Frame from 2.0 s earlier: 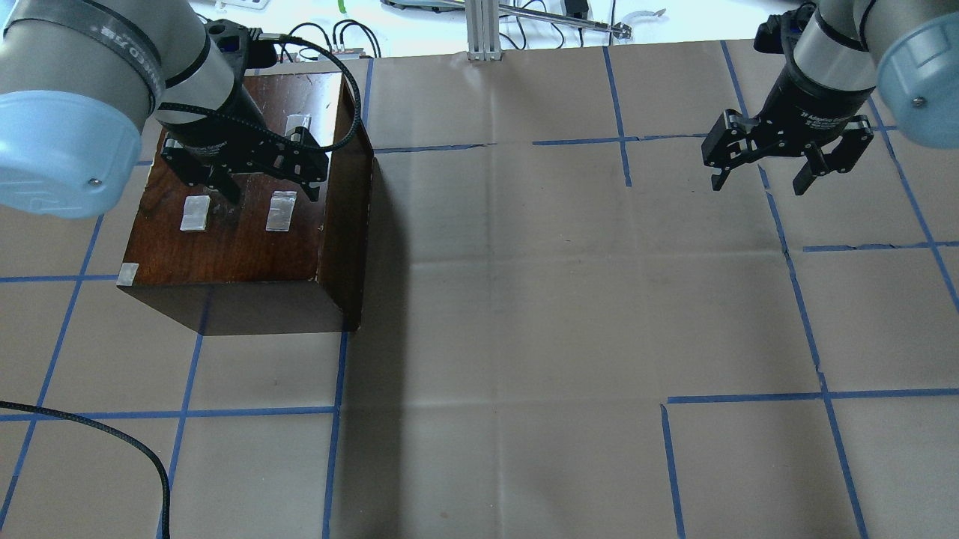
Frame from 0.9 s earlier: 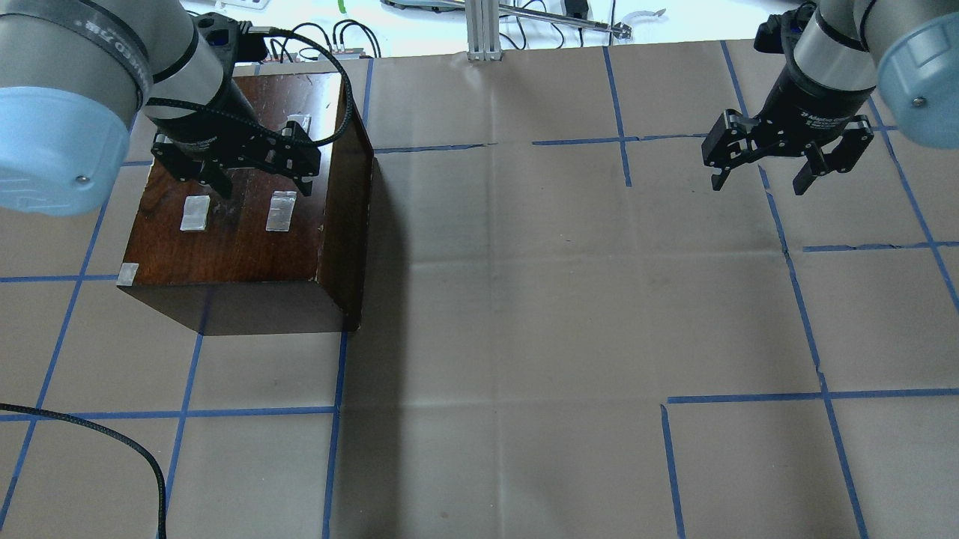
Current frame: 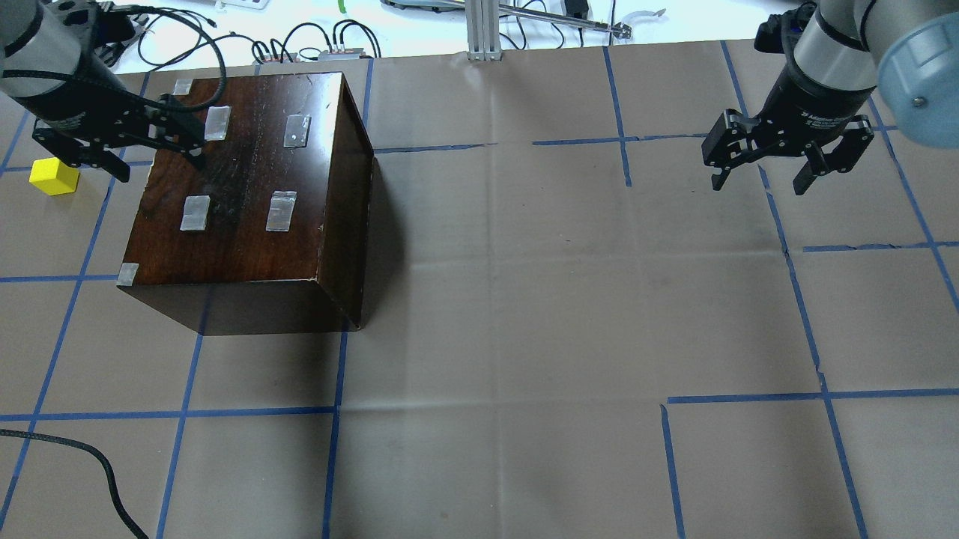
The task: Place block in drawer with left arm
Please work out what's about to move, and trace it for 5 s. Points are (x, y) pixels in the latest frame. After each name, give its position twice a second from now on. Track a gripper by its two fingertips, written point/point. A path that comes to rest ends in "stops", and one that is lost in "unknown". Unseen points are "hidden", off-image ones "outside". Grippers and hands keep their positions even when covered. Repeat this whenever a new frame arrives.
robot's left gripper: (131, 176)/(201, 164) (69, 182)/(129, 168) (44, 188)/(92, 175) (60, 205)/(100, 190) (87, 215)/(124, 201) (109, 221)/(144, 207) (123, 217)/(157, 205) (124, 218)/(158, 206) (129, 220)/(162, 208) (119, 215)/(153, 203) (96, 218)/(131, 206)

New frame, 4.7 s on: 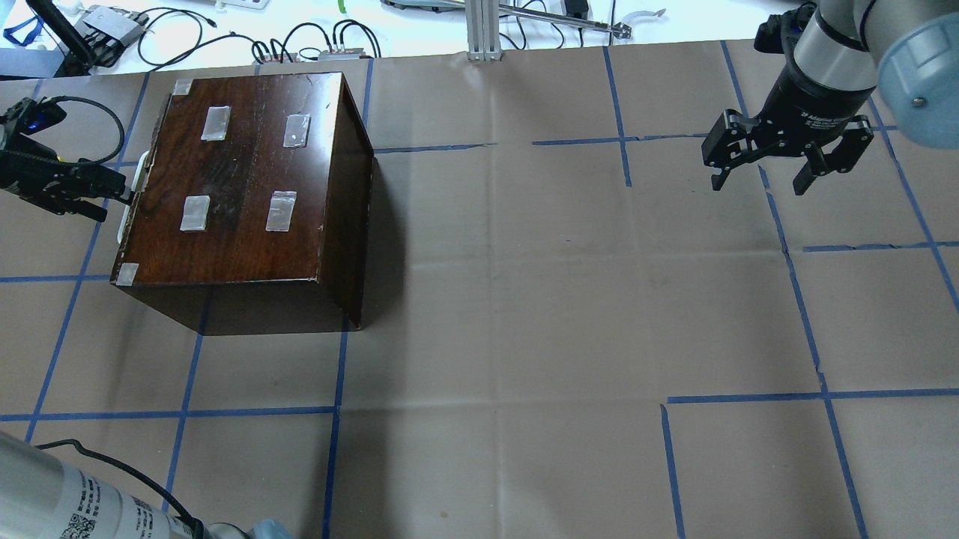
wooden drawer: (214, 196) (188, 198) (161, 200) (146, 201) stops
robot's left gripper: (110, 216)/(144, 204) (83, 219)/(118, 207) (56, 218)/(92, 206) (41, 214)/(78, 204) (22, 205)/(62, 196) outside/(15, 173) outside outside outside/(36, 145) (31, 165)/(69, 163) (40, 174)/(77, 172)

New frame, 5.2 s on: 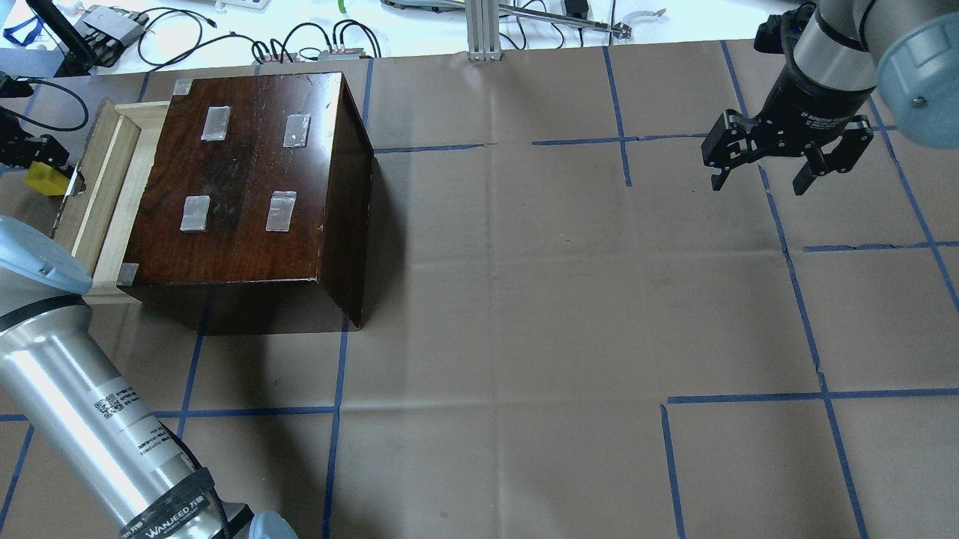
yellow block: (48, 177) (36, 171) hidden hidden hidden (70, 179) (99, 196) (108, 203) (108, 204) (125, 210) (130, 201)
robot's left gripper: (46, 175)/(73, 174) (11, 158)/(36, 157) outside outside outside/(22, 177) (71, 178)/(105, 175) (105, 197)/(138, 194) (111, 201)/(144, 198) (112, 201)/(144, 198) (102, 197)/(143, 193) (78, 184)/(136, 178)

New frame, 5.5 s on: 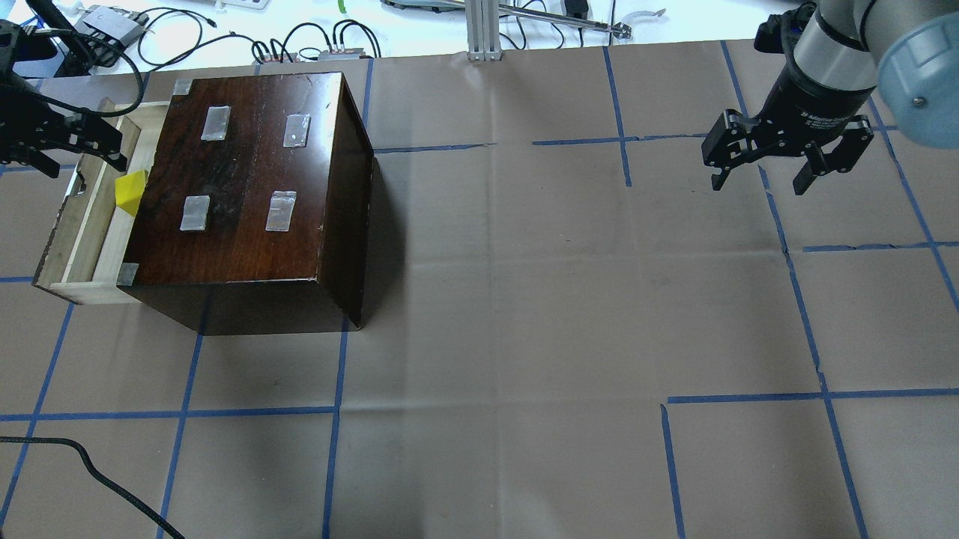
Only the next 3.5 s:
robot's left gripper: (62, 173)/(124, 166) (62, 171)/(129, 159) (133, 163)/(203, 146) (212, 170)/(283, 151) (246, 186)/(319, 174) (238, 197)/(312, 198) (235, 201)/(308, 204) (235, 206)/(308, 206)

